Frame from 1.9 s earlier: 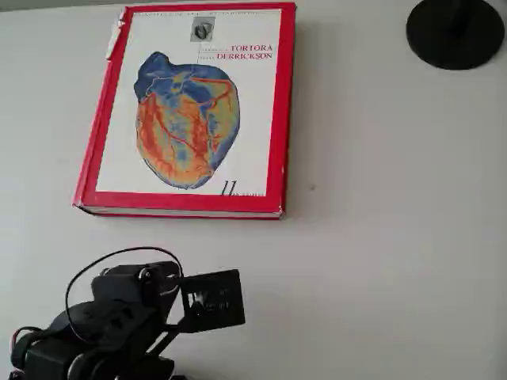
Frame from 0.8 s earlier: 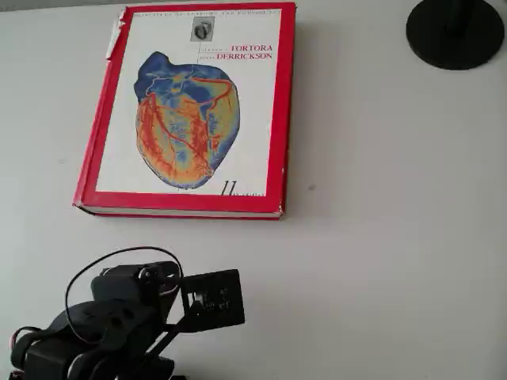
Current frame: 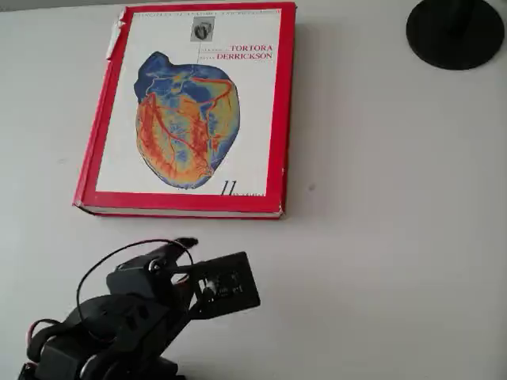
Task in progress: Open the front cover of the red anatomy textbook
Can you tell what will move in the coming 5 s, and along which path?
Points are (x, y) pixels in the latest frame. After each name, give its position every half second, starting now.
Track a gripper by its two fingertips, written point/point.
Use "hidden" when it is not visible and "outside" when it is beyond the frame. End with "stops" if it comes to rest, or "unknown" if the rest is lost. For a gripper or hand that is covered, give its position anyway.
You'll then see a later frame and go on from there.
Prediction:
red anatomy textbook front cover: (189, 104) (189, 104) (189, 104) (189, 102) (185, 94) (165, 79) (109, 67) (62, 73) (44, 81) (37, 105) (39, 113)
black robot gripper: (196, 241)/(201, 267) (218, 214)/(225, 242) (240, 187)/(248, 217) (256, 180)/(261, 212) (243, 159)/(256, 198) (197, 125)/(219, 173) (76, 61)/(101, 119) (0, 57)/(25, 107) outside outside outside

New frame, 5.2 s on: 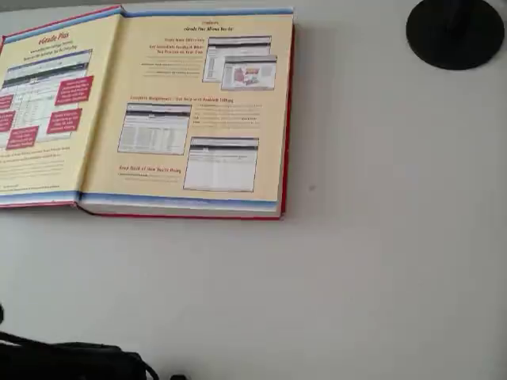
black robot gripper: outside (11, 26)/(42, 78) (79, 207)/(95, 232) (133, 243)/(143, 261) (180, 271)/(184, 284) (185, 268)/(188, 282) stops

